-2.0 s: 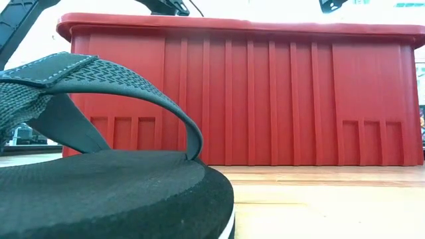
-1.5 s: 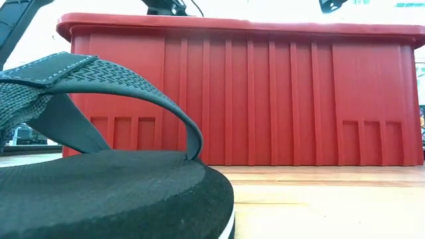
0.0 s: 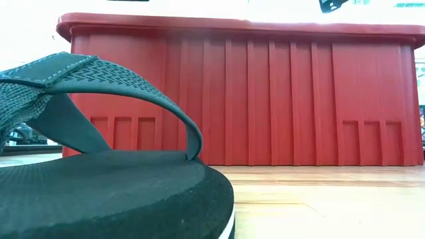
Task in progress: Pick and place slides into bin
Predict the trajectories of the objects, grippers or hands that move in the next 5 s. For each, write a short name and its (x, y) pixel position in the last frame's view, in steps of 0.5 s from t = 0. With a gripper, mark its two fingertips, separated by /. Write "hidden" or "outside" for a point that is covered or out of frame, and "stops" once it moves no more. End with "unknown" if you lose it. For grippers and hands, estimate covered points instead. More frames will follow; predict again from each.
black slide sandal: (106, 166) (106, 167) (106, 170) (110, 169) (110, 167) (110, 167) hidden hidden hidden (182, 15) hidden
left gripper: outside (151, 49)/(127, 39) (126, 113)/(112, 97) (121, 115)/(100, 94) (133, 88)/(104, 90) (131, 90)/(116, 132) outside outside outside (189, 13)/(173, 13) (195, 32)/(181, 32)

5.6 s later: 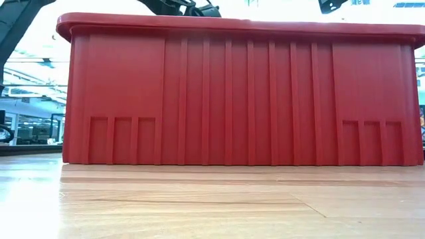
left gripper: (203, 53)/(189, 53) (207, 54)/(189, 53) (207, 39)/(179, 36) (202, 18)/(173, 15) outside (109, 17)/(102, 17) (85, 32)/(78, 34) (63, 34)/(57, 37) (62, 20)/(56, 27) (74, 44)/(68, 49) (72, 46)/(66, 53)
right gripper: (323, 12)/(333, 10) (323, 12)/(332, 10) (323, 11)/(332, 9) outside (360, 10)/(366, 10) (359, 19)/(366, 23) (368, 16)/(374, 22) (381, 11)/(385, 19) outside outside outside

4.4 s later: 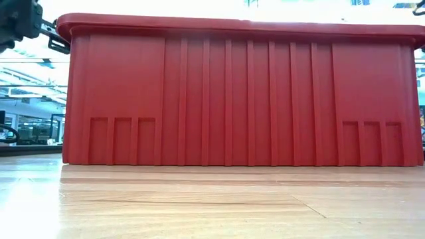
left gripper: (74, 43)/(68, 48) (72, 46)/(66, 53) (70, 46)/(66, 53) (56, 37)/(53, 46) (52, 37)/(48, 49) (54, 44)/(49, 54) stops

